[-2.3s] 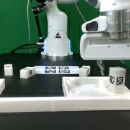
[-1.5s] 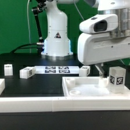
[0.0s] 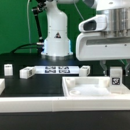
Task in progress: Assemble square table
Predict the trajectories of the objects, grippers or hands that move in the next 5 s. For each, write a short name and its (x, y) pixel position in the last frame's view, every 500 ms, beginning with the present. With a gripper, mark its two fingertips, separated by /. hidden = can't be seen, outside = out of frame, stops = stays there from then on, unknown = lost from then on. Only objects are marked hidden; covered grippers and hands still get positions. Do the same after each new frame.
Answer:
gripper: (111, 75)/(122, 75) (113, 74)/(123, 76) (115, 74)/(122, 77) (112, 73)/(126, 78) (108, 75)/outside (107, 76)/outside (106, 78)/(129, 76) (109, 78)/(125, 76) (112, 77)/(122, 76) (111, 77)/(122, 77) (112, 77)/(122, 78)

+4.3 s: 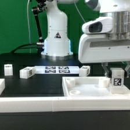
gripper: (112, 77)/(123, 77) (111, 77)/(122, 78) (114, 76)/(122, 78) (116, 76)/(122, 79) (110, 75)/(128, 79) (107, 76)/(129, 78) (105, 77)/(129, 77) (106, 78)/(128, 76) (112, 78)/(122, 77) (111, 77)/(122, 77) (112, 76)/(122, 78)

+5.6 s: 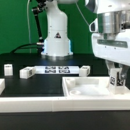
white table leg with tags: (117, 81) (117, 82) (117, 82) (117, 82) (117, 82) (117, 82) (117, 82) (116, 81) (110, 81) (108, 81) (108, 81)
white square tabletop: (92, 88) (92, 88) (92, 88) (92, 88) (92, 88) (92, 88) (92, 88) (92, 88) (89, 87) (87, 87) (87, 87)
gripper: (115, 76)/(121, 78) (114, 76)/(121, 79) (110, 76)/(127, 80) (107, 77)/(129, 79) (106, 77)/outside (105, 78)/(128, 76) (111, 78)/(121, 77) (111, 77)/(122, 77) (106, 77)/(117, 78) (102, 76)/(118, 78) (97, 66)/(121, 67)

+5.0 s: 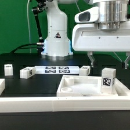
gripper: (97, 66)/(121, 67) (97, 68)/(120, 69) (89, 68)/(112, 68) (85, 67)/(107, 67) (76, 66)/(96, 66) (74, 65)/(91, 66) (73, 65)/(90, 66) (72, 66)/(89, 67) (72, 64)/(89, 65) (73, 63)/(90, 65) (72, 64)/(89, 67)

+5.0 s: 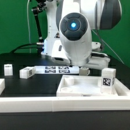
white table leg with tags: (85, 71) (85, 71) (85, 71) (83, 71) (82, 71) (81, 69) (79, 65) (79, 62) (79, 64) (79, 62) (78, 59)
gripper: (72, 64)/(89, 67) (73, 68)/(90, 70) (75, 70)/(91, 71) (75, 71)/(91, 73) (79, 72)/(86, 72) (78, 71)/(86, 72) (75, 66)/(83, 66) (75, 65)/(83, 64) (75, 64)/(84, 63) (74, 59)/(83, 58) (73, 55)/(83, 55)

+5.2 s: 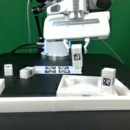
white table leg with tags: (77, 58) (73, 61) (69, 64) (66, 67) (68, 72) (69, 71) (68, 71) (67, 73) (68, 74) (69, 79) (70, 78)
gripper: (72, 54)/(81, 53) (68, 55)/(78, 54) (60, 59)/(70, 59) (60, 61)/(71, 62) (63, 66)/(73, 67) (63, 65)/(73, 66) (62, 65)/(73, 65) (61, 68)/(72, 68) (63, 69)/(73, 69) (64, 74)/(74, 74) (61, 75)/(79, 75)

